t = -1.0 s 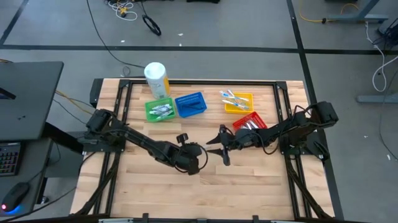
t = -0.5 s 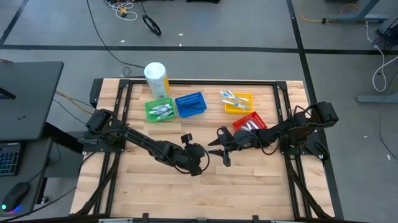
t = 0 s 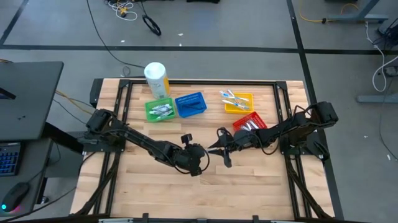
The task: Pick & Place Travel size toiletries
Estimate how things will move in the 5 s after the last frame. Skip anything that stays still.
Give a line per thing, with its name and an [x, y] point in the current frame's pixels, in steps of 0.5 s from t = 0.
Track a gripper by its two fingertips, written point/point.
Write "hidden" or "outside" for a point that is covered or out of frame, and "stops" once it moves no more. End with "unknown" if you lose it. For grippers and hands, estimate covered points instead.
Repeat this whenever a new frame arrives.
small silver toiletry tube: [209, 149] [209, 149] [209, 149] hidden hidden hidden [248, 128] stops
robot's left gripper: [202, 150]/[203, 154] [202, 148]/[204, 152] [203, 147]/[204, 152] [203, 145]/[205, 151] [203, 145]/[205, 151] [198, 141]/[200, 147] [162, 114]/[165, 120] [157, 130]/[157, 136] [153, 119]/[154, 125] [156, 131]/[155, 137] [156, 131]/[155, 137]
robot's right gripper: [208, 152]/[208, 148] [208, 151]/[208, 150] [209, 150]/[209, 148] [226, 130]/[227, 129] [243, 128]/[244, 126] [236, 128]/[240, 123] [231, 146]/[231, 141] [244, 142]/[243, 137] [254, 140]/[253, 136] [255, 149]/[253, 144] [255, 149]/[253, 144]

